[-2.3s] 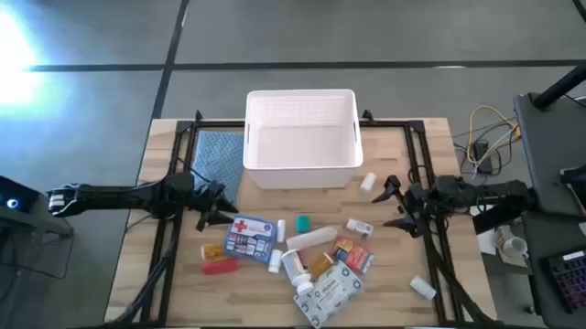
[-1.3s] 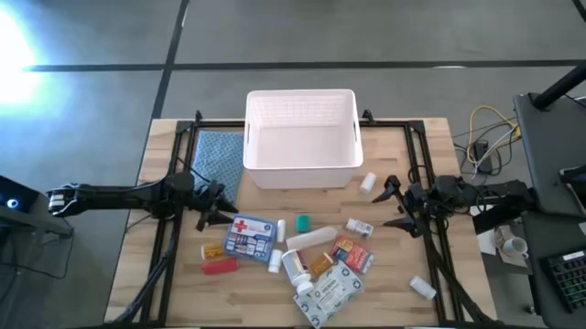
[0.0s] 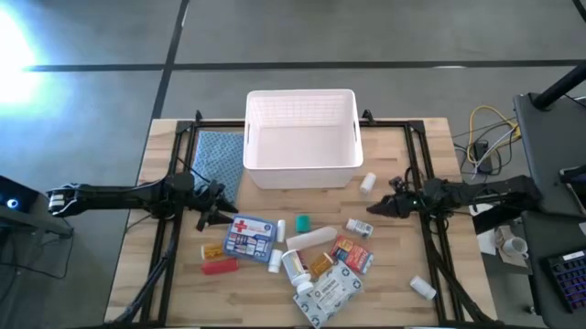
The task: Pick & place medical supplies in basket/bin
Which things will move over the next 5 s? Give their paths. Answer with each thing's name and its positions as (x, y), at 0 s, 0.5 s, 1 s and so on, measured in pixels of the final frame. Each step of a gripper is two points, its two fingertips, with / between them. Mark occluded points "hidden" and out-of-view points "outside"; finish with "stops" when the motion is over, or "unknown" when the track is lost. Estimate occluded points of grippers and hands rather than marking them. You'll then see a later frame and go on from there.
white pill bottle: (423, 288) (423, 288) (423, 288) (423, 288) (423, 288) (416, 284) (380, 267) (351, 228) (329, 171) (304, 155) (288, 154)
robot's right gripper: (369, 214)/(366, 213) (376, 233)/(386, 226) (398, 272)/(411, 255) (419, 299)/(432, 281) (414, 292)/(428, 276) (416, 290)/(424, 278) (379, 286)/(383, 279) (344, 223)/(349, 219) (325, 154)/(329, 152) (300, 141)/(309, 127) (327, 147)/(341, 133)

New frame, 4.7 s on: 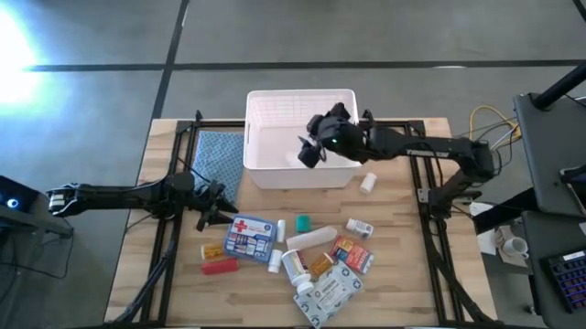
white pill bottle: (295, 160) (286, 152) (291, 150) (293, 150) (295, 150) (295, 150) (293, 150) (289, 150) stops
robot's left gripper: (238, 214)/(236, 222) (238, 214)/(235, 222) (238, 214)/(236, 222) (238, 214)/(236, 222) (238, 214)/(235, 222) (242, 202)/(242, 206) (232, 167)/(233, 161) (223, 205)/(228, 211) (211, 234)/(215, 245) (214, 246)/(218, 259) (209, 247)/(211, 254)
robot's right gripper: (300, 136)/(312, 120) (344, 156)/(361, 144) (371, 191)/(391, 188) (369, 191)/(386, 197) (365, 184)/(380, 192) stops

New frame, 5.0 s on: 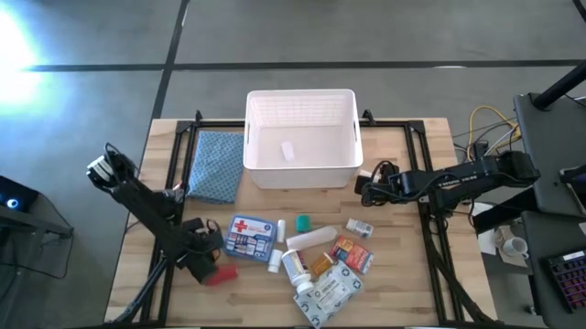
white pill bottle: (287, 151) (287, 151) (287, 151) (295, 143) (299, 130) stops
orange pill bottle: (212, 253) (218, 190) (262, 133) (270, 155) (281, 159) (275, 156) (279, 157) (275, 157) stops
white pill bottle: (366, 175) (366, 175) (366, 175) (366, 176) (365, 176) (365, 176) (365, 176) hidden hidden hidden (322, 132)
robot's left gripper: (209, 247)/(211, 254) (223, 182)/(229, 189) (263, 127)/(270, 135) (255, 137)/(264, 149) (218, 230)/(223, 246) (217, 255)/(223, 269) stops
robot's right gripper: (363, 186)/(379, 190) (363, 185)/(379, 189) (362, 187)/(379, 190) (361, 190)/(378, 190) (359, 195)/(375, 191) (358, 200)/(373, 193) (367, 180)/(384, 174) (363, 188)/(373, 174) (362, 190)/(367, 182) (356, 216)/(358, 211) (332, 128)/(339, 122)

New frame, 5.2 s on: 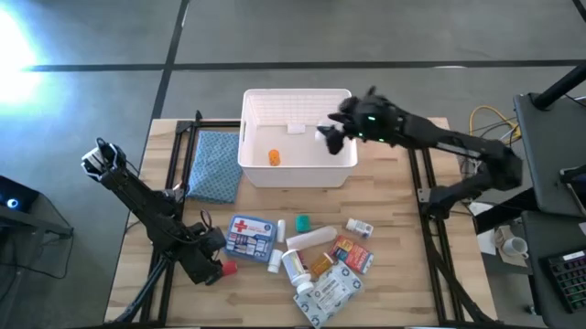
white pill bottle: (322, 132) (296, 146) (290, 143) (291, 142) (293, 141) stops
red bandage roll: (219, 271) (219, 271) (219, 271) (218, 268) (222, 251) (244, 179) (277, 132) (325, 161) (331, 158) stops
small labelled white bottle: (360, 228) (360, 228) (360, 228) (360, 228) (360, 228) (360, 228) (360, 228) (360, 228) (360, 228) (358, 227) (351, 215)
robot's left gripper: (217, 252)/(223, 266) (219, 256)/(225, 270) (223, 269)/(226, 285) (220, 265)/(224, 277) (230, 239)/(231, 243) (256, 148)/(258, 152) (256, 116)/(267, 124) (251, 147)/(261, 160) (255, 173)/(263, 186) stops
robot's right gripper: (317, 128)/(327, 118) (318, 146)/(330, 127) (329, 155)/(342, 137) (330, 153)/(343, 135) (330, 153)/(343, 135) (334, 153)/(348, 135) (345, 155)/(360, 138) (362, 205)/(372, 187) (363, 236)/(371, 218) (359, 234)/(367, 218) (350, 229)/(354, 223)

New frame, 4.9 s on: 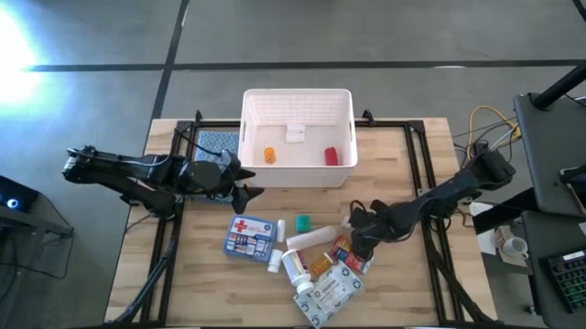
small labelled white bottle: (354, 227) (341, 164) (334, 127) (327, 143) (320, 160) (317, 166) stops
robot's left gripper: (255, 174)/(264, 188) (255, 176)/(264, 189) (254, 179)/(264, 192) (246, 194)/(258, 202) (243, 213)/(254, 223) (244, 213)/(254, 225) (243, 220)/(251, 233) (241, 225)/(248, 239) (240, 226)/(248, 240) (227, 233)/(233, 249) (220, 227)/(226, 243)
robot's right gripper: (355, 233)/(358, 227) (345, 160)/(352, 154) (323, 138)/(332, 130) (336, 139)/(349, 128) (355, 168)/(368, 156) (360, 205)/(371, 193) (349, 226)/(359, 217) (354, 246)/(362, 236) (324, 239)/(335, 231) (300, 228)/(313, 223) (306, 233)/(305, 218)

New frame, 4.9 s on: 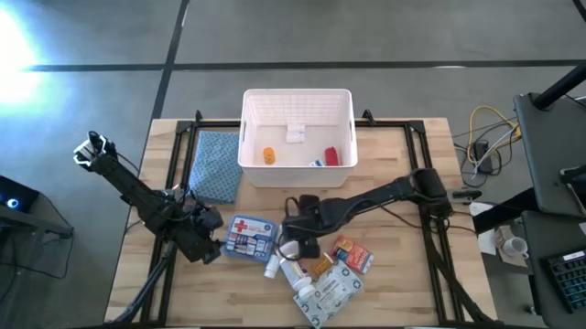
robot's left gripper: (220, 227)/(226, 243) (221, 229)/(227, 245) (222, 229)/(228, 244) (222, 229)/(228, 244) (221, 228)/(228, 243) (222, 226)/(230, 241) (214, 235)/(226, 242) (224, 242)/(235, 247) (229, 243)/(239, 247) stops
robot's right gripper: (301, 235)/(301, 219) (301, 231)/(298, 216) (299, 232)/(294, 217) (301, 230)/(299, 218) (281, 197)/(282, 191) (302, 122)/(316, 111) (288, 177)/(300, 163) (273, 220)/(286, 212) (264, 232)/(277, 226) (266, 239)/(279, 233) (260, 237)/(271, 229)

